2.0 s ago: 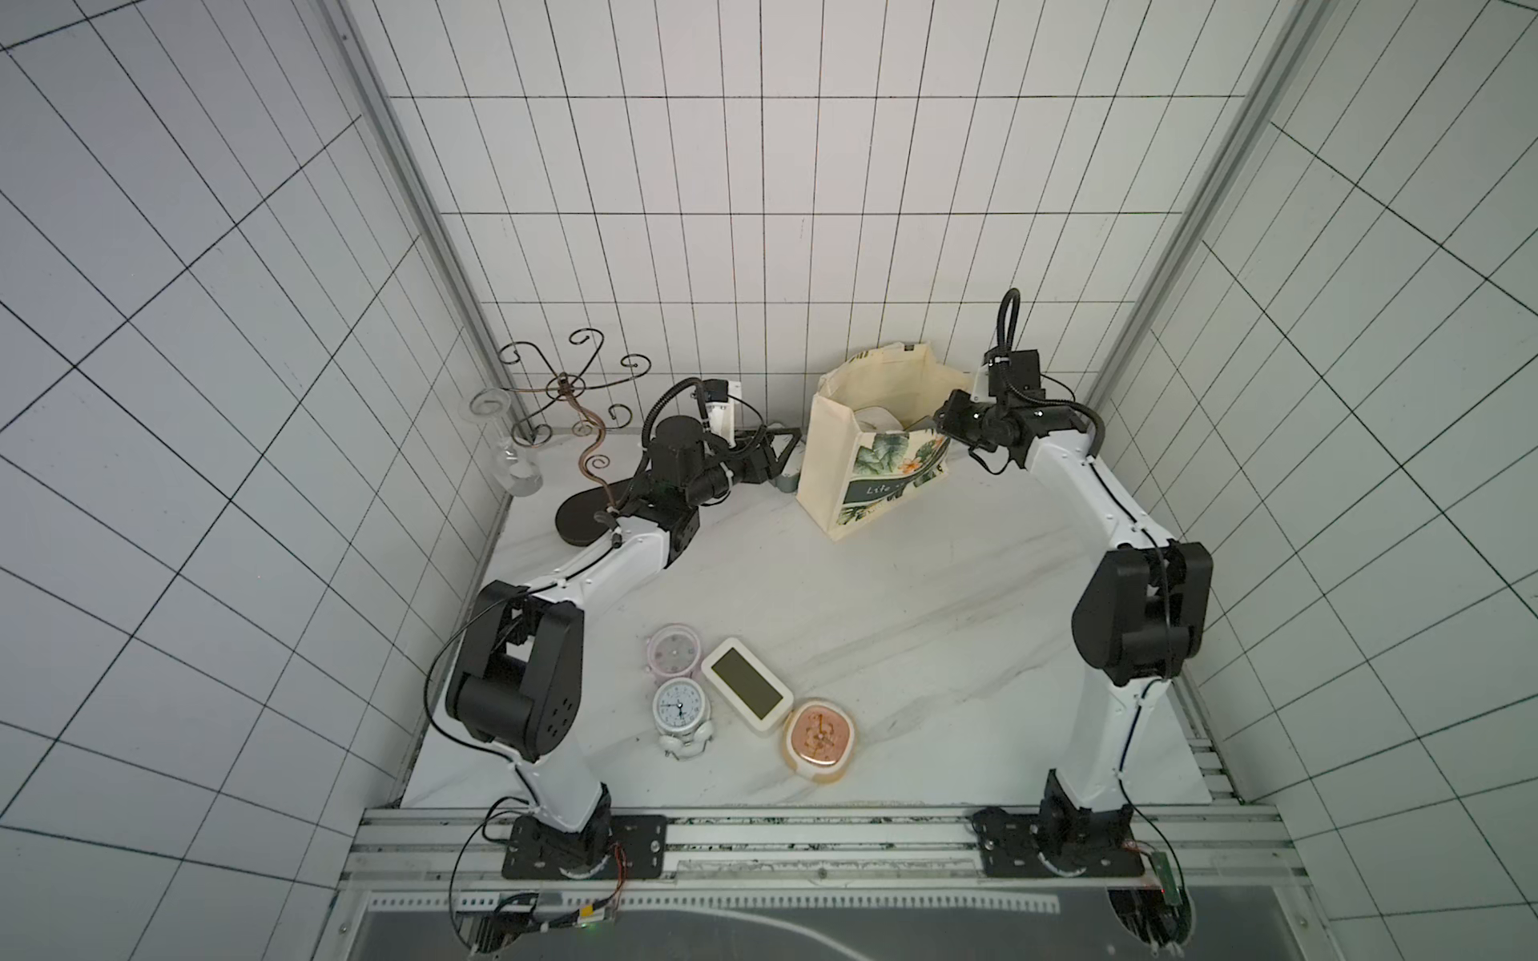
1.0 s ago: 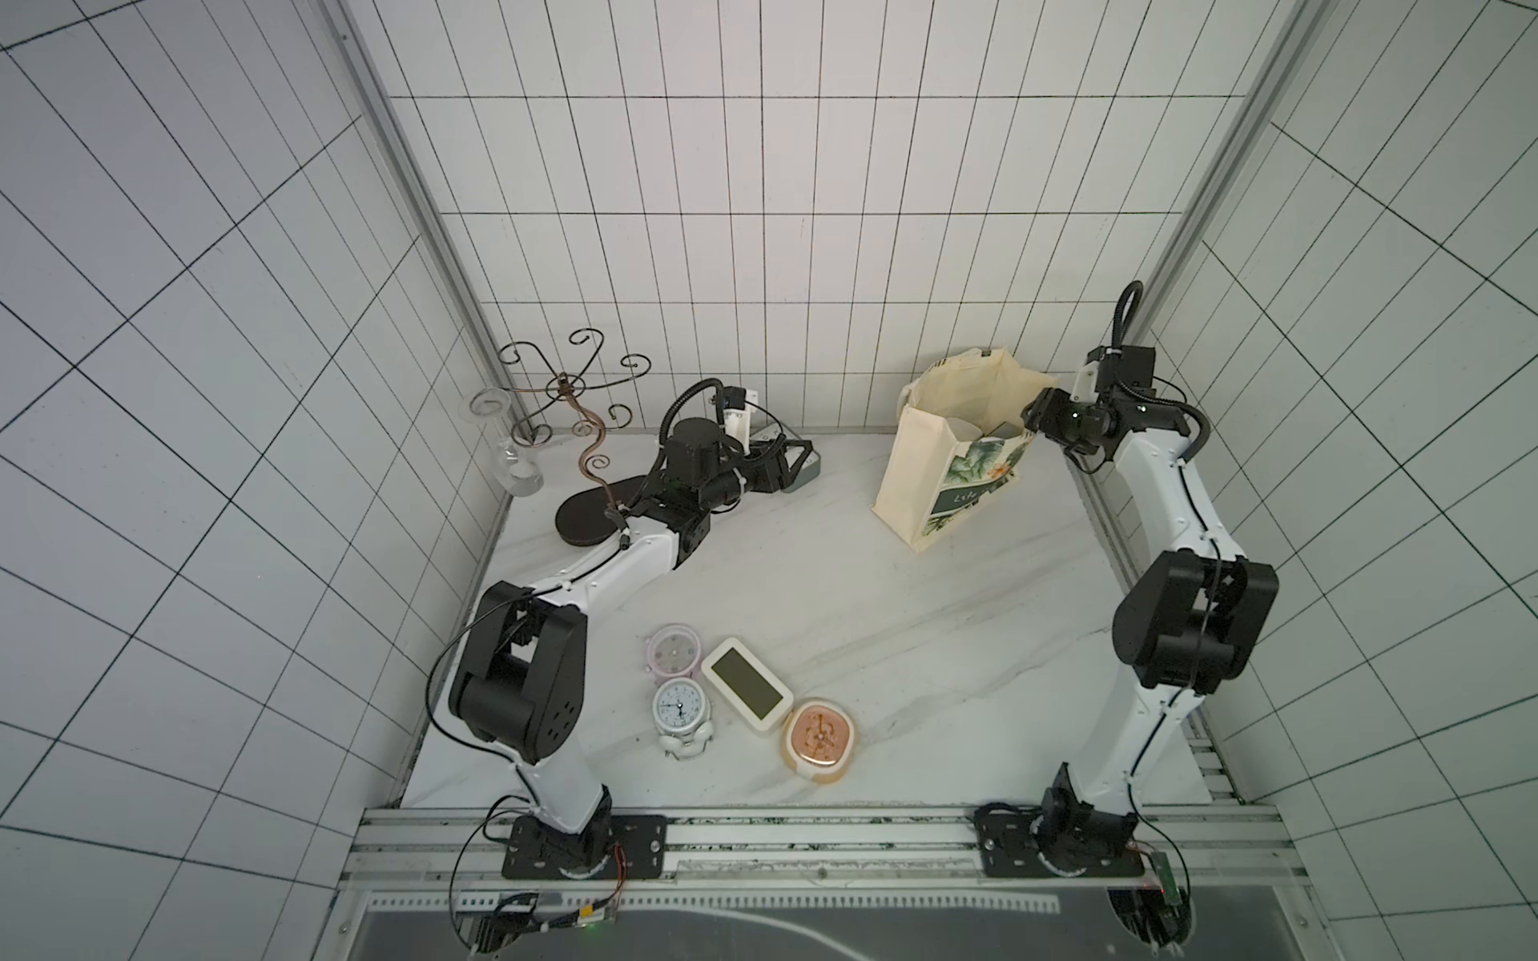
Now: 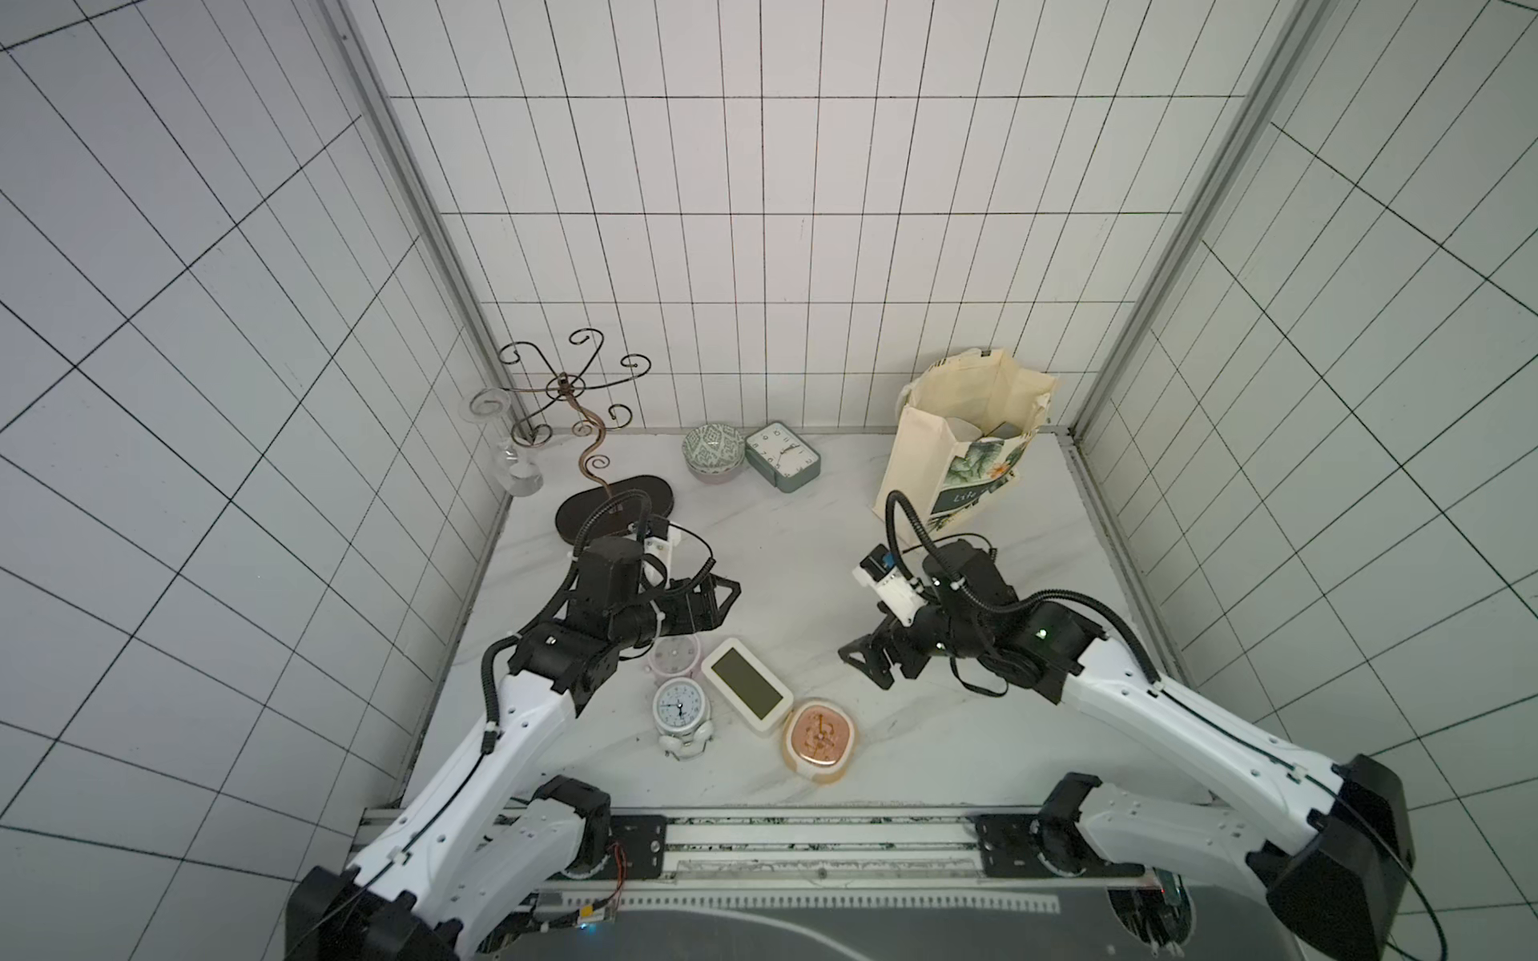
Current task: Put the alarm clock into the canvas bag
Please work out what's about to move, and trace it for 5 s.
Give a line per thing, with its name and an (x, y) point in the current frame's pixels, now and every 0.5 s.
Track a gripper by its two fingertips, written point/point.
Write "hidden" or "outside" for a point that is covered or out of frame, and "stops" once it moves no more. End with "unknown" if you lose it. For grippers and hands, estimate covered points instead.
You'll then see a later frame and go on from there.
white rectangular digital clock: (747, 685) (747, 685) (747, 685) (747, 685) (750, 678) (783, 598) (942, 390) (991, 358) (966, 401) (959, 420) (959, 428)
robot's left gripper: (697, 595)/(738, 588) (701, 638)/(742, 632) (673, 646)/(715, 634) (663, 643)/(706, 629) (658, 635)/(700, 619) (674, 580)/(709, 564) (760, 483)/(785, 479) (791, 433)/(820, 426) (809, 429)/(838, 423) (812, 439)/(840, 432) (770, 443)/(800, 431)
robot's right gripper: (839, 655)/(877, 610) (805, 708)/(836, 663) (778, 717)/(816, 673) (740, 714)/(780, 667) (751, 698)/(781, 666) (777, 622)/(812, 595) (902, 404)/(952, 396) (989, 361)/(1034, 369) (947, 419)/(985, 425) (939, 416)/(992, 422) (955, 337)/(1019, 328)

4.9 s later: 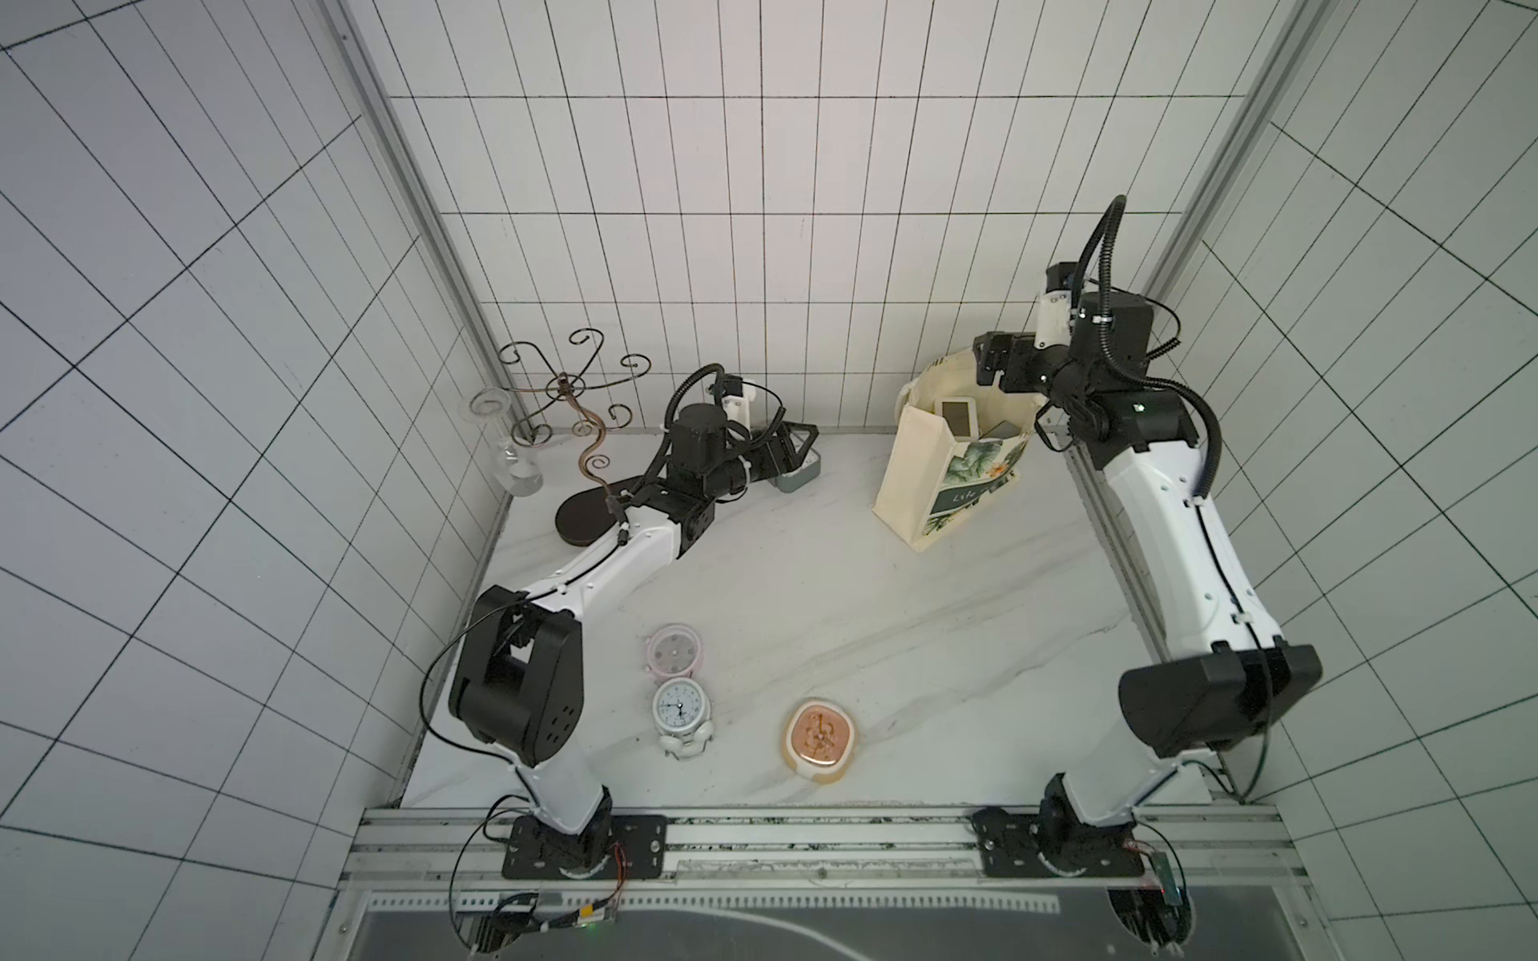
robot's left gripper: (784, 439)/(814, 430) (734, 464)/(762, 448) (738, 491)/(761, 477) (740, 491)/(763, 479) (741, 495)/(764, 484) (742, 495)/(765, 484) (745, 502)/(768, 490) (754, 541)/(779, 529) (751, 528)/(776, 517) (750, 512)/(773, 502) (746, 487)/(769, 476)
robot's right gripper: (975, 344)/(1040, 343) (820, 429)/(862, 410) (804, 447)/(834, 435) (801, 452)/(814, 448) (805, 455)/(809, 454) (810, 469)/(812, 468) (824, 498)/(826, 497) (826, 531)/(839, 524) (803, 482)/(833, 470) (818, 463)/(833, 458) (810, 464)/(815, 462)

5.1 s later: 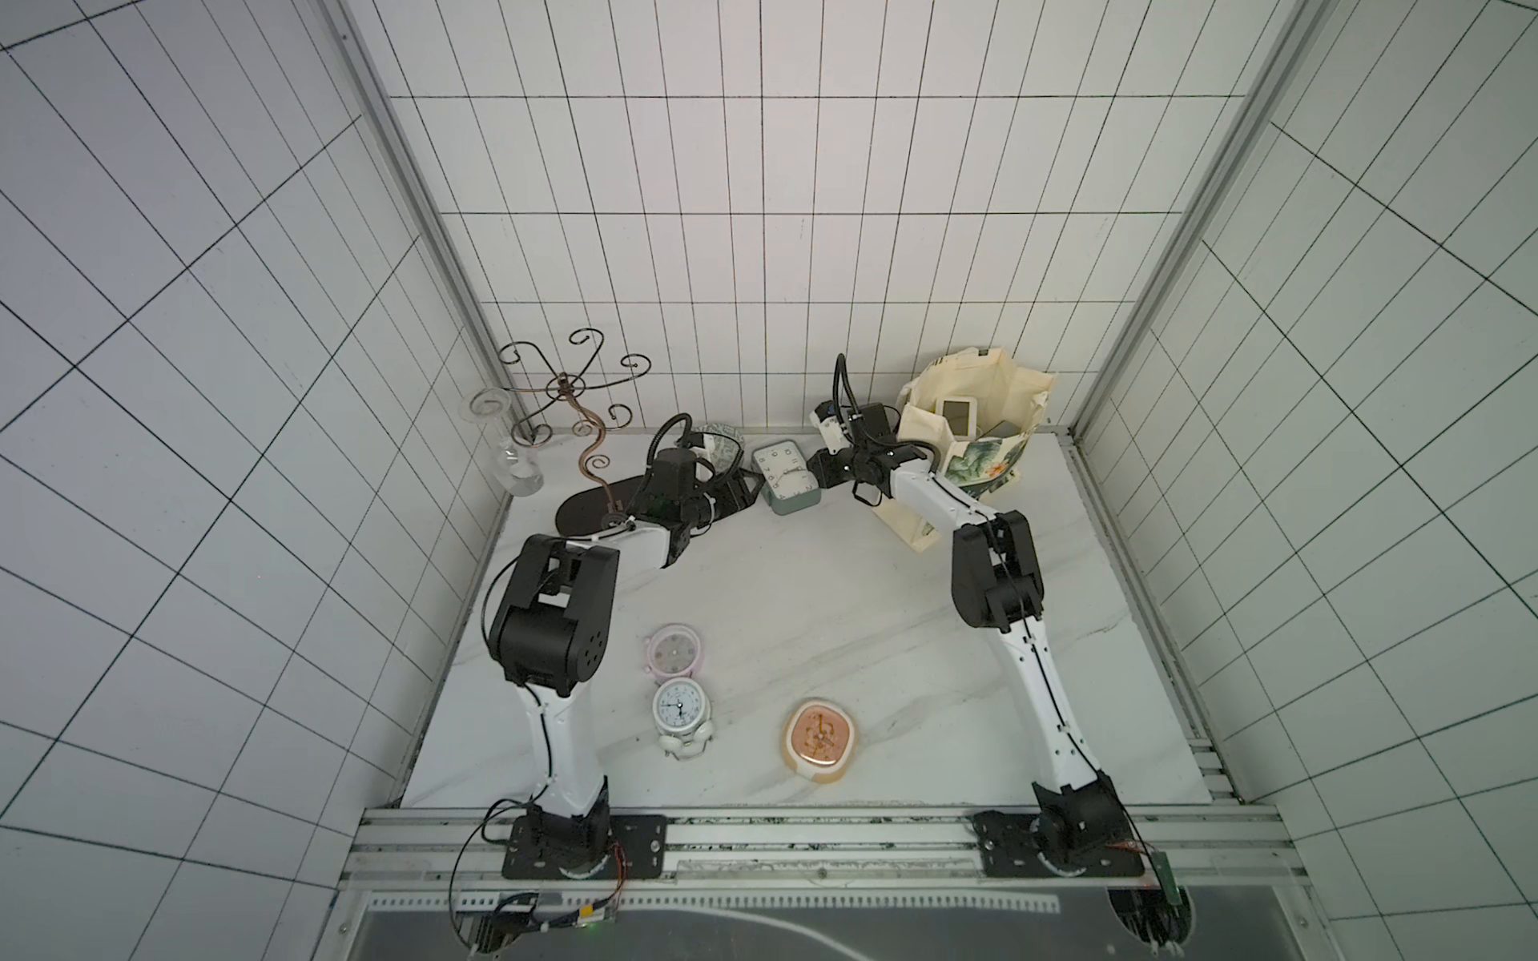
green square alarm clock: (786, 476) (781, 521) (778, 537) (775, 553) (774, 561) (774, 562) (771, 562) (767, 564) (757, 563) (749, 570) (747, 572)
robot's left gripper: (740, 490)/(764, 479) (731, 521)/(757, 509) (728, 569)/(753, 552) (743, 573)/(761, 556) (745, 581)/(756, 571) (744, 573)/(747, 571) (742, 573)/(743, 572) (738, 574)/(738, 574) (725, 573)/(726, 572) stops
robot's right gripper: (807, 466)/(811, 465) (800, 509)/(803, 507) (794, 567)/(812, 558) (797, 569)/(821, 567) (786, 563)/(806, 568) (785, 561)/(806, 567) (783, 556)/(802, 566) (780, 557)/(798, 568) (775, 557)/(788, 568) (758, 577)/(778, 588) (754, 573)/(774, 584)

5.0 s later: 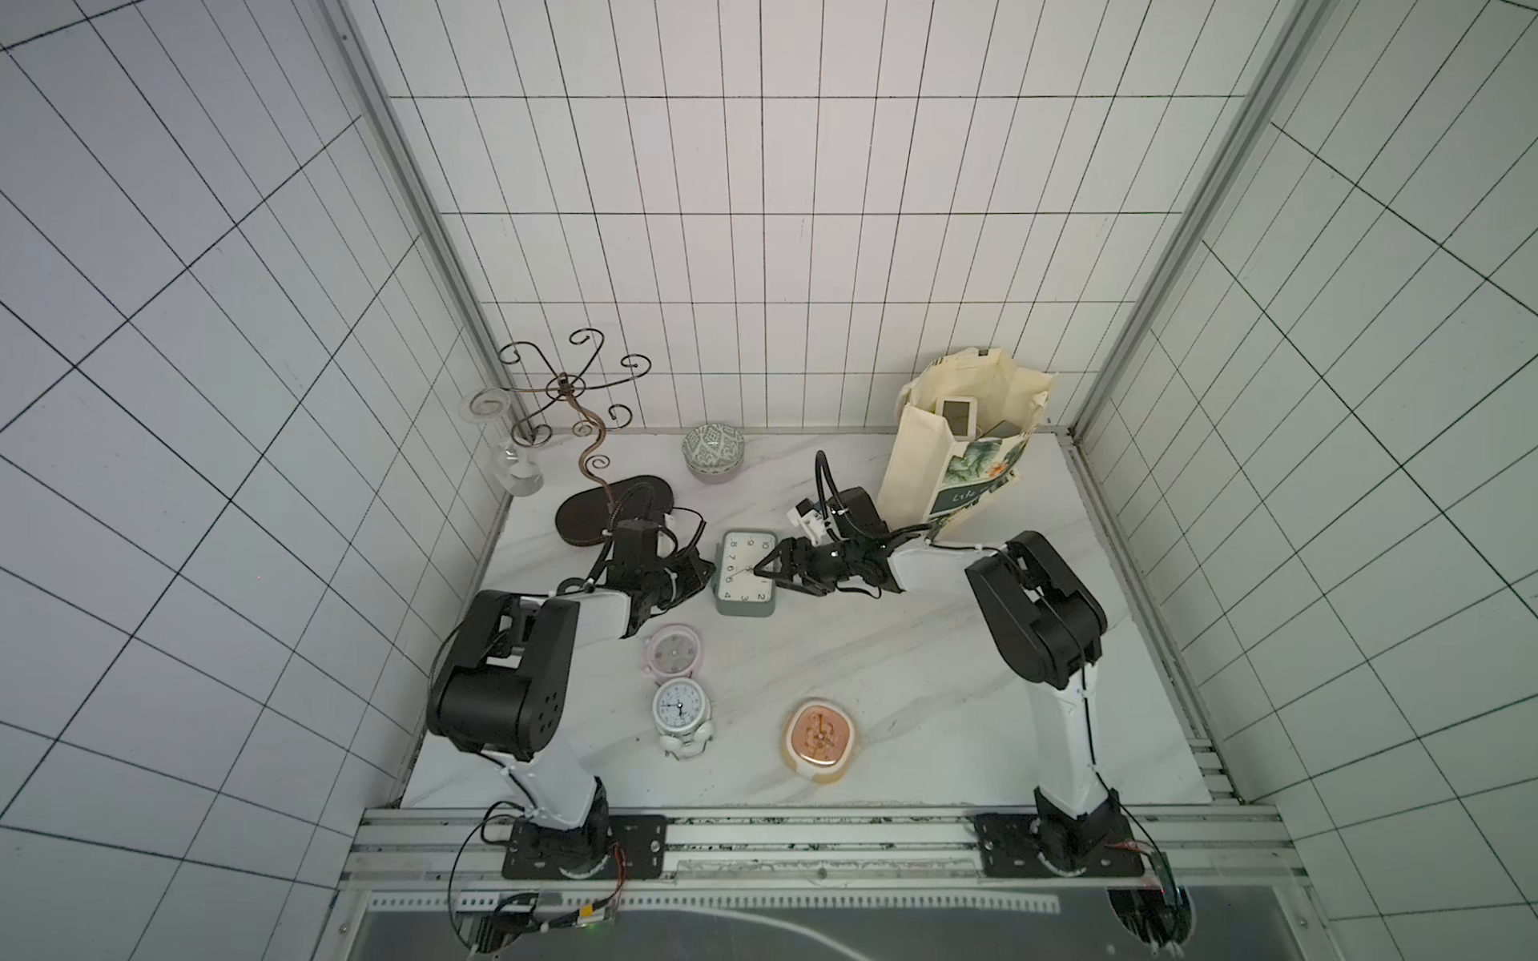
robot's left gripper: (714, 572)/(714, 571) (716, 572)/(717, 572) (716, 572)/(716, 572) (716, 572)/(716, 572) (708, 573)/(709, 573) (704, 597)/(704, 597) (714, 597)/(715, 597) (726, 578)/(732, 575) stops
robot's right gripper: (753, 571)/(775, 582) (751, 551)/(777, 566) (762, 553)/(792, 568) (762, 567)/(792, 583) (761, 567)/(790, 585) (750, 572)/(774, 585) (753, 564)/(779, 579) (783, 561)/(812, 568) stops

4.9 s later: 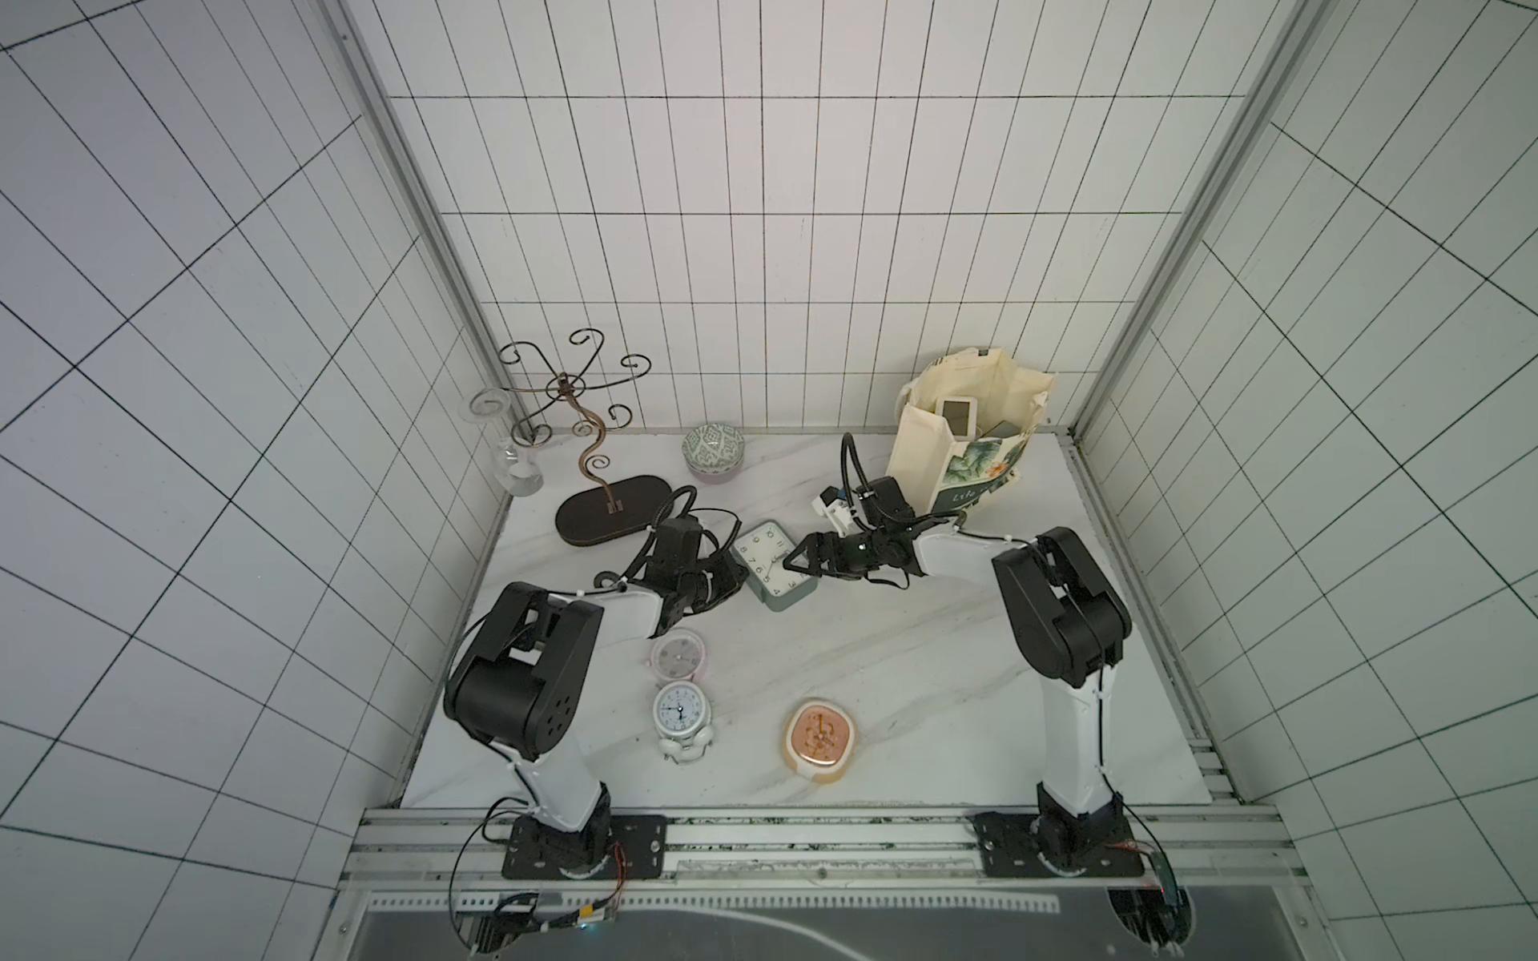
robot's right gripper: (785, 564)/(812, 568) (784, 560)/(812, 564) (780, 554)/(809, 562) (762, 561)/(787, 569) (758, 559)/(784, 567) (774, 529)/(800, 534) (776, 533)/(800, 537) (783, 549)/(796, 551) (789, 544)/(806, 544) stops

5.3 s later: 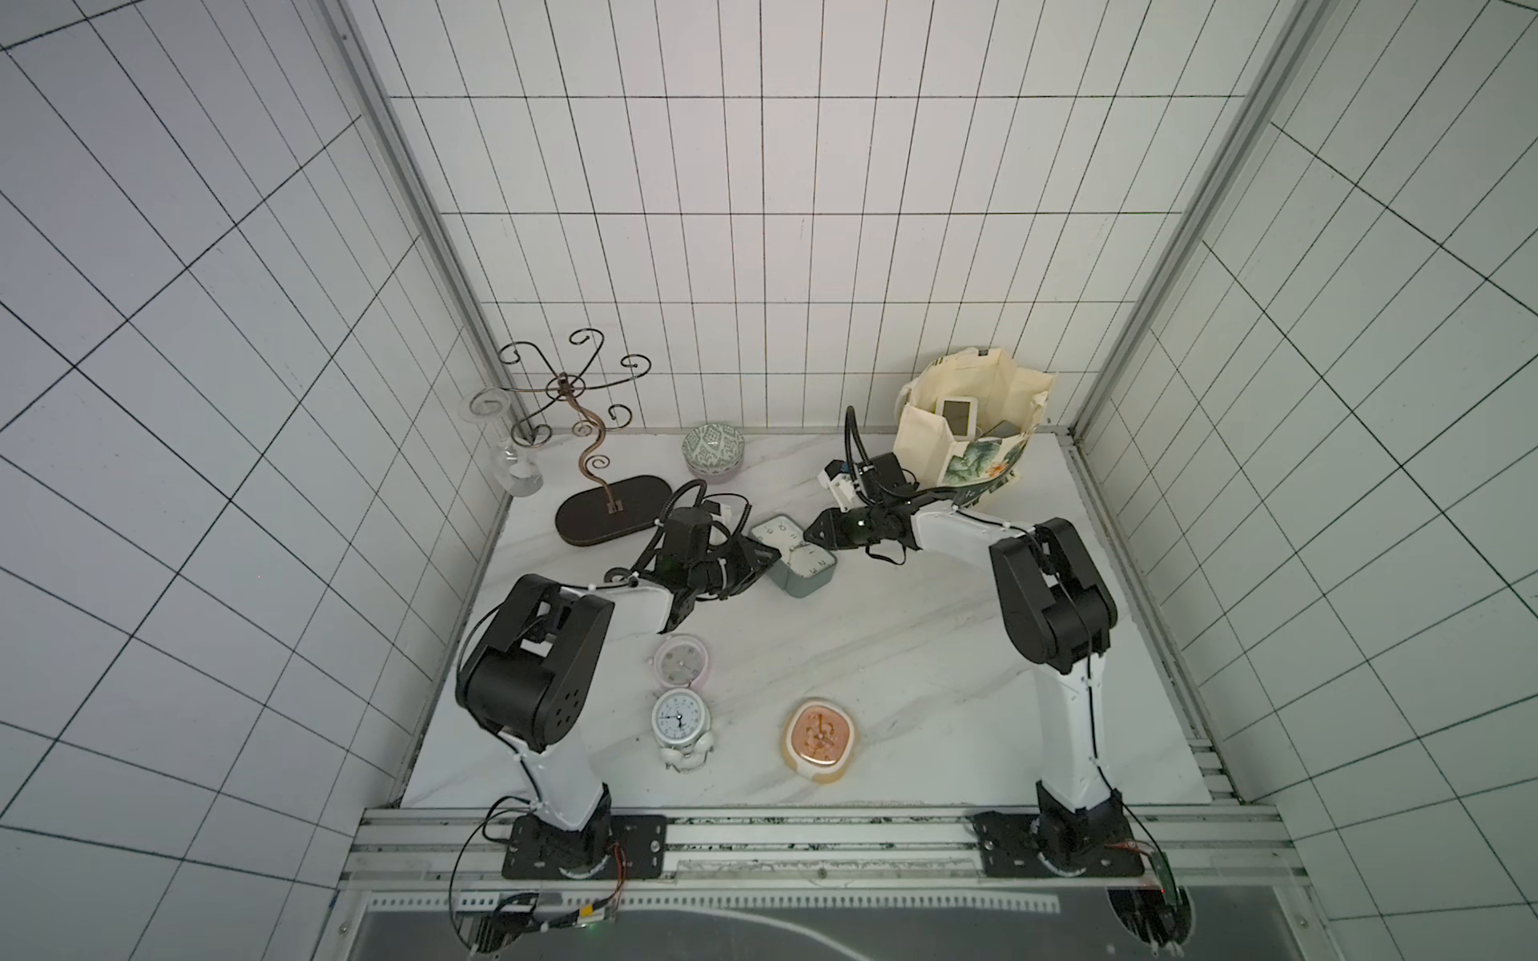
green square alarm clock: (793, 555) (785, 570) (773, 586) (771, 589) (772, 587) (789, 548) (940, 363) (972, 371) (968, 408) hidden (978, 425)
robot's left gripper: (774, 560)/(781, 553) (804, 535)/(811, 529) (746, 515)/(763, 506) (667, 587)/(705, 563) (669, 586)/(707, 565) (671, 573)/(711, 553) (754, 530)/(795, 532) (762, 528)/(801, 533) (761, 538)/(801, 542) stops
robot's right gripper: (802, 539)/(810, 539) (783, 572)/(794, 572) (814, 534)/(847, 528) (775, 596)/(816, 573) (768, 608)/(798, 591) (784, 566)/(804, 554) (967, 356)/(997, 356) (967, 393)/(993, 390) (983, 412)/(1008, 403) (955, 445)/(1004, 412) (963, 361)/(1018, 345)

